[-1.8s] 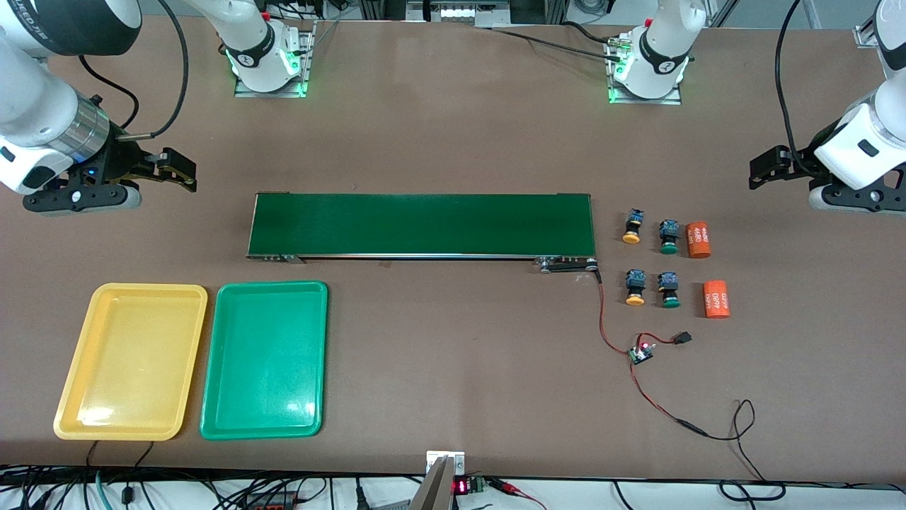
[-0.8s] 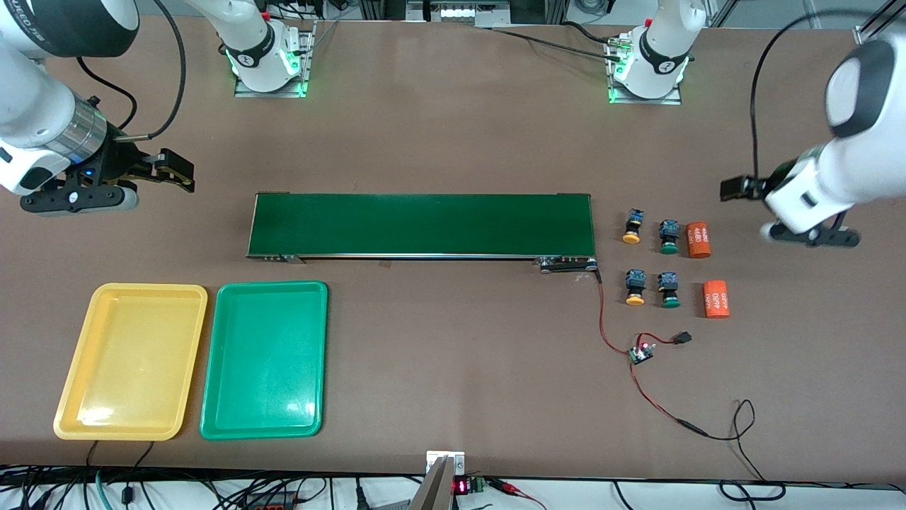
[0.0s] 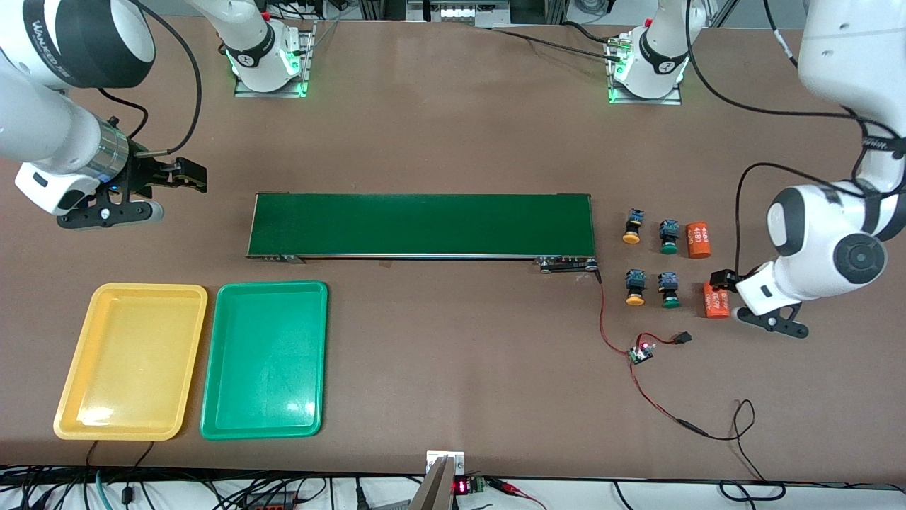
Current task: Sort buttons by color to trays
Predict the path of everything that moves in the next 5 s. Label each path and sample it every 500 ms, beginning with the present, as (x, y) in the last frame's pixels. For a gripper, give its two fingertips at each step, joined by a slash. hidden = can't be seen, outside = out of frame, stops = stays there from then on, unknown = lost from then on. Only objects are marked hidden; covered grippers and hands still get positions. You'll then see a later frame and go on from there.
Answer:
orange cylinder: (716, 299) (716, 299) hidden hidden (569, 221) (560, 221) (550, 221) (542, 220) (533, 220) (525, 220) (516, 220)
robot's left gripper: (715, 287)/(756, 299) (706, 290)/(730, 297) (693, 269)/(713, 277) (633, 233)/(644, 252) (585, 205)/(587, 226) (566, 207)/(567, 232) (607, 207)/(619, 246) (682, 226)/(715, 251) (691, 231)/(727, 242) (685, 233)/(711, 240) (698, 236)/(716, 242)
robot's right gripper: (152, 193)/(202, 187) (142, 196)/(192, 193) (100, 204)/(149, 205) (86, 204)/(135, 207) (93, 205)/(143, 207) (103, 207)/(152, 208) stops

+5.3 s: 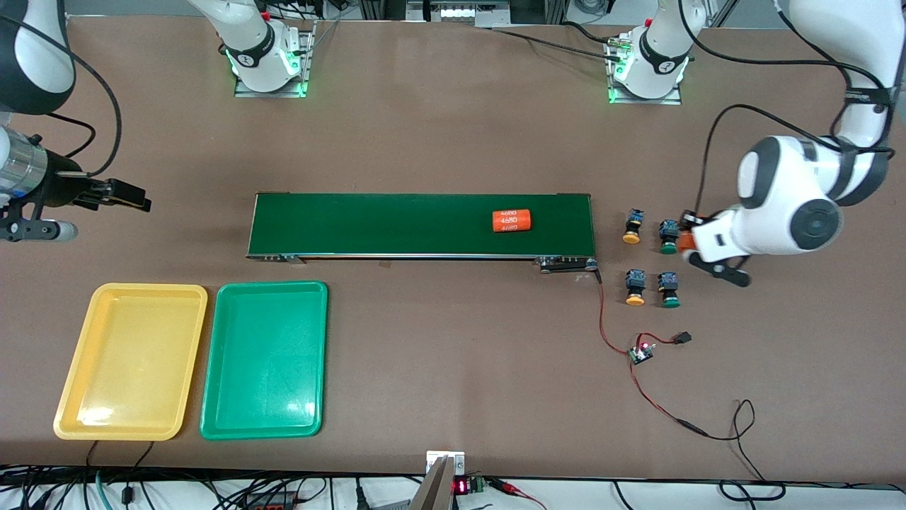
orange cylinder: (511, 220) (503, 220) (494, 220) (485, 220) (477, 220) (468, 220) (460, 220) (451, 220) (442, 220) (434, 220) (426, 220)
orange cylinder: (688, 238) hidden (570, 220) (554, 216) (545, 213) (537, 215) (529, 217) (521, 219) (513, 220) (505, 220) (496, 220)
robot's left gripper: (681, 227)/(699, 235) (606, 209)/(617, 227) (571, 211)/(573, 231) (576, 202)/(584, 240) (593, 217)/(627, 239) (627, 254)/(665, 266) (618, 273)/(654, 281) (623, 274)/(641, 278) (629, 255)/(646, 258) (555, 213)/(572, 212) (539, 214)/(567, 213)

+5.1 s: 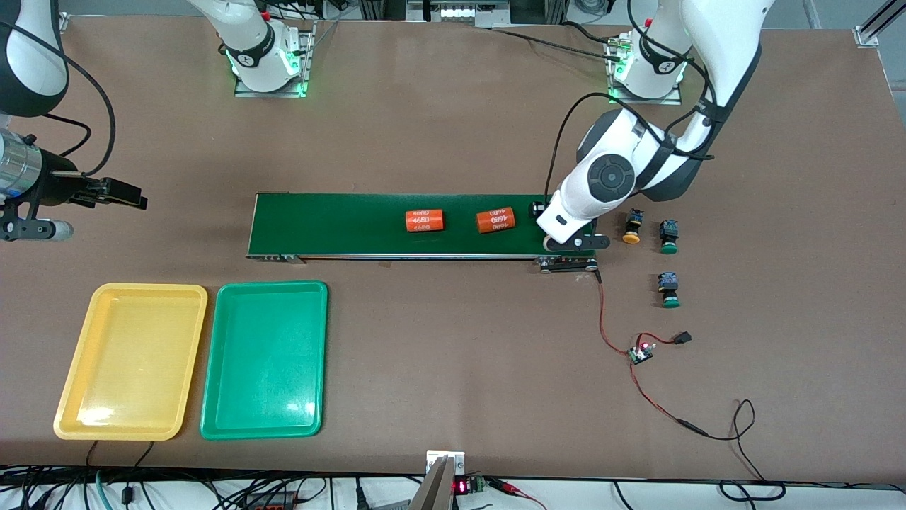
orange cylinder: (425, 220) (416, 220) (407, 220) (399, 220) (391, 220) (383, 220) (376, 220) (368, 220) (360, 220) (352, 220) (344, 220)
orange cylinder: (495, 220) (487, 220) (479, 220) (471, 220) (463, 220) (455, 220) (447, 220) (439, 220) (430, 220) (423, 220) (415, 220)
yellow push button: hidden hidden (535, 225) (527, 225) (519, 225) (511, 225) (503, 225) (495, 225) (487, 225) (480, 225) (472, 225)
yellow push button: (633, 227) hidden hidden hidden hidden hidden (570, 220) (550, 220) (542, 220) (535, 220) (527, 220)
robot's left gripper: (539, 215)/(569, 214) (601, 227)/(641, 221) (611, 207)/(647, 214) (613, 213)/(647, 222) (626, 215)/(641, 219) (621, 214)/(634, 217) (551, 206)/(564, 207) (544, 211)/(572, 213) (614, 242)/(653, 240) (649, 270)/(689, 271) (651, 282)/(685, 284)
robot's right gripper: (96, 203)/(143, 205) (96, 203)/(144, 205) (106, 202)/(152, 204) (131, 187)/(175, 188) (196, 186)/(240, 188) (275, 197)/(316, 199) (310, 193)/(350, 198) (318, 195)/(358, 197) (316, 197)/(356, 198) (303, 199)/(343, 201) (276, 198)/(317, 201)

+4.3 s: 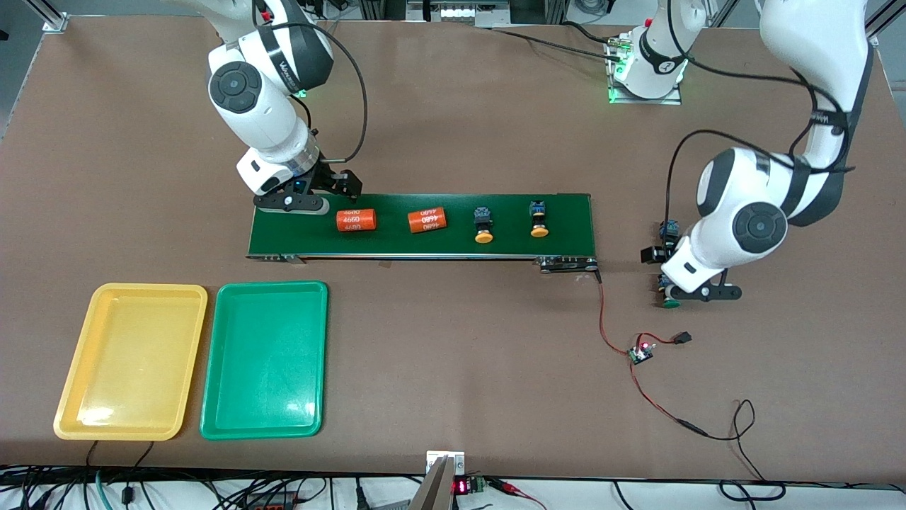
orange cylinder: (355, 220) (348, 220) (340, 220) (332, 220) (324, 220) (317, 220) (309, 220) (301, 220) (293, 220) (285, 220) (277, 220)
orange cylinder: (426, 220) (418, 220) (410, 220) (403, 220) (395, 220) (386, 220) (379, 220) (371, 220) (363, 220) (355, 220) (347, 220)
yellow push button: (483, 225) (475, 225) (467, 225) (459, 225) (452, 225) (443, 225) (435, 225) (427, 225) (419, 225) (411, 225) (404, 225)
yellow push button: (538, 220) (530, 220) (522, 220) (515, 220) (507, 220) (500, 220) (491, 220) (483, 220) (476, 220) (468, 220) (460, 220)
green push button: (668, 289) (668, 289) (668, 289) hidden hidden hidden (549, 227) (544, 227) (536, 227) (529, 227) (521, 227)
robot's left gripper: (649, 259)/(690, 259) (650, 281)/(688, 284) (655, 283)/(674, 284) (650, 270)/(667, 271) (573, 232)/(589, 233) (548, 218)/(569, 219) (576, 228)/(616, 228) (655, 241)/(696, 243) (641, 232)/(678, 235) (651, 232)/(687, 236) (657, 227)/(673, 229)
robot's right gripper: (312, 198)/(352, 200) (282, 198)/(323, 200) (268, 201)/(309, 204) (267, 201)/(307, 205) (259, 202)/(299, 207) (240, 206)/(280, 213) (224, 208)/(263, 217) (222, 209)/(261, 217) (220, 209)/(259, 218) (225, 209)/(265, 217) (263, 209)/(302, 218)

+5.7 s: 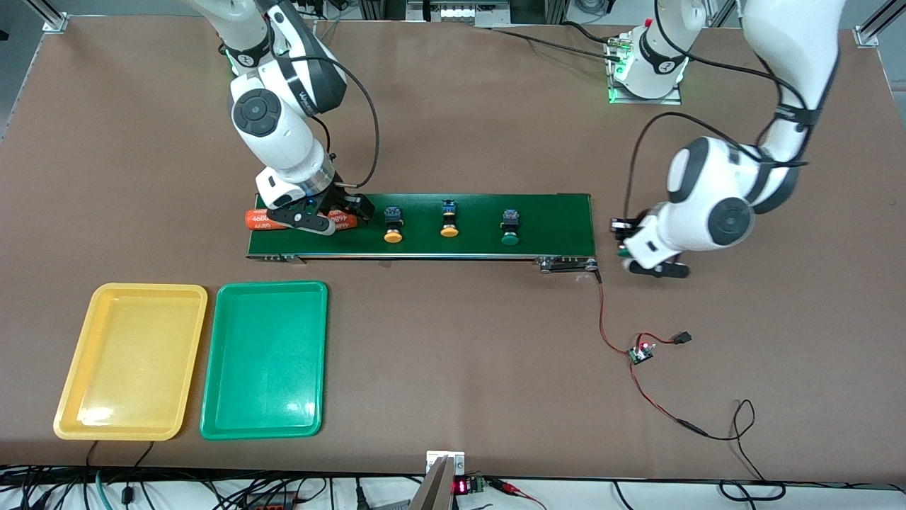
orange cylinder: (265, 220) (257, 218) (250, 220) (243, 234) (236, 248) (229, 262) stops
orange cylinder: (337, 220) (330, 220) hidden hidden hidden (299, 218) (289, 218) (280, 218) (272, 218) (264, 218) (252, 220)
yellow push button: (392, 225) (385, 225) (376, 226) (351, 234) (326, 242) (300, 250) (199, 267) (116, 285) (106, 307) (122, 315) (139, 319)
yellow push button: (449, 220) (440, 220) (433, 220) (425, 219) (417, 219) (409, 218) (401, 218) (393, 218) (384, 218) (375, 218) (366, 218)
green push button: (510, 227) (501, 227) (494, 227) (486, 227) (478, 227) (470, 227) (462, 227) (454, 227) (445, 227) (436, 227) (427, 227)
green push button: (626, 239) hidden (557, 228) (549, 228) (541, 228) (534, 228) (525, 228) (517, 228) (509, 228) (500, 228) (490, 228)
robot's left gripper: (614, 229)/(629, 230) (556, 219)/(572, 220) (547, 224)/(579, 225) (607, 218)/(651, 218) (695, 202)/(744, 205) (738, 188)/(794, 191) (745, 182)/(803, 185) stops
robot's right gripper: (328, 213)/(365, 221) (337, 215)/(373, 222) (339, 220)/(376, 227) (350, 217)/(387, 222) (355, 225)/(372, 227) (289, 248)/(307, 250) (164, 268)/(184, 269) (107, 284)/(128, 284) (98, 307)/(118, 306) (116, 314)/(135, 314) (119, 318)/(144, 318)

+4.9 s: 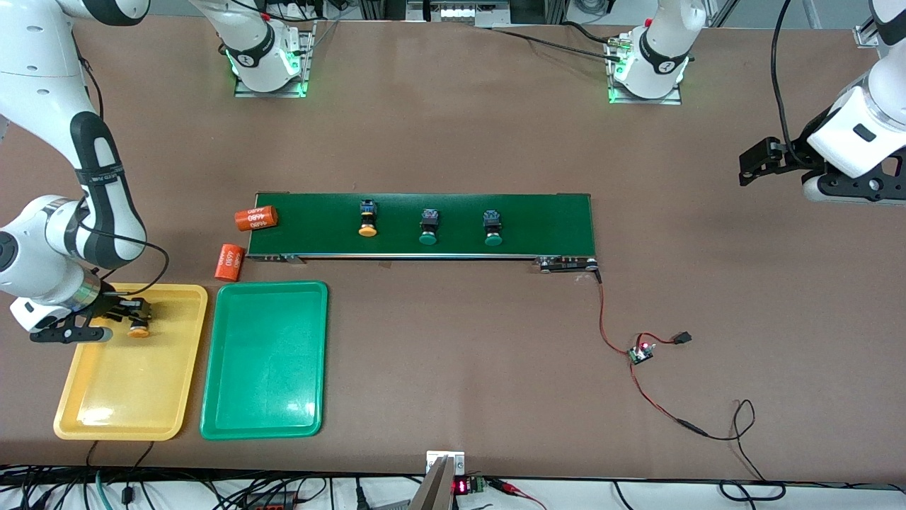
orange cylinder: (256, 218) (234, 227) (219, 233) (212, 235) stops
yellow push button: (368, 218) (358, 218) (349, 218) (339, 218) (331, 218) (286, 239) (225, 270) (178, 295) (162, 307) (157, 314) (161, 320)
green push button: (429, 227) (419, 227) (409, 227) (400, 227) (391, 227) (383, 227) (375, 227) (366, 227) (358, 227) (349, 227) (341, 227)
green push button: (491, 228) (482, 228) (472, 228) (463, 228) (454, 227) (446, 227) (437, 227) (429, 227) (421, 227) (413, 227) (404, 227)
robot's right gripper: (121, 317)/(145, 317) (137, 298)/(175, 300) (213, 240)/(250, 248) (284, 226)/(321, 231) (312, 220)/(348, 222) (319, 226)/(333, 227) (234, 272)/(247, 271) (180, 306)/(193, 305) (159, 311)/(173, 311) (147, 321)/(167, 320) (163, 310)/(201, 312)

